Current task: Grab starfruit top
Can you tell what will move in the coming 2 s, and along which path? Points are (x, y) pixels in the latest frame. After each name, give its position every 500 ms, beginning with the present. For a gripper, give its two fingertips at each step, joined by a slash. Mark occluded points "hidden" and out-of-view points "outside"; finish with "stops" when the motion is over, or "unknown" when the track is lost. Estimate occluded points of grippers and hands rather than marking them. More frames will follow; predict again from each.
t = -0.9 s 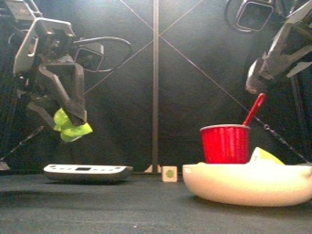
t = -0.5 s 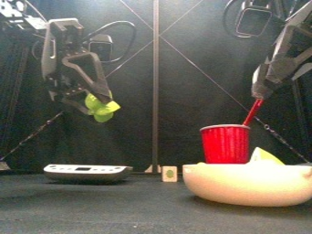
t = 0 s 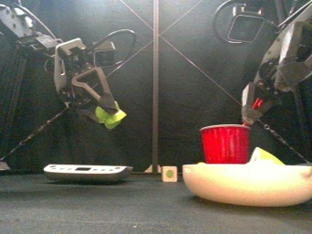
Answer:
green starfruit piece: (110, 115) (107, 121) (105, 124) stops
green fruit piece with pale cut face: (266, 164) (266, 164) (264, 162) (261, 164) (255, 159)
left gripper: (115, 114)/(101, 122) (110, 119)/(97, 128) (109, 123)/(95, 131) stops
right gripper: (247, 124)/(282, 89) (246, 151)/(287, 131) (241, 166)/(288, 166) (239, 169)/(283, 175) (238, 163)/(276, 169)

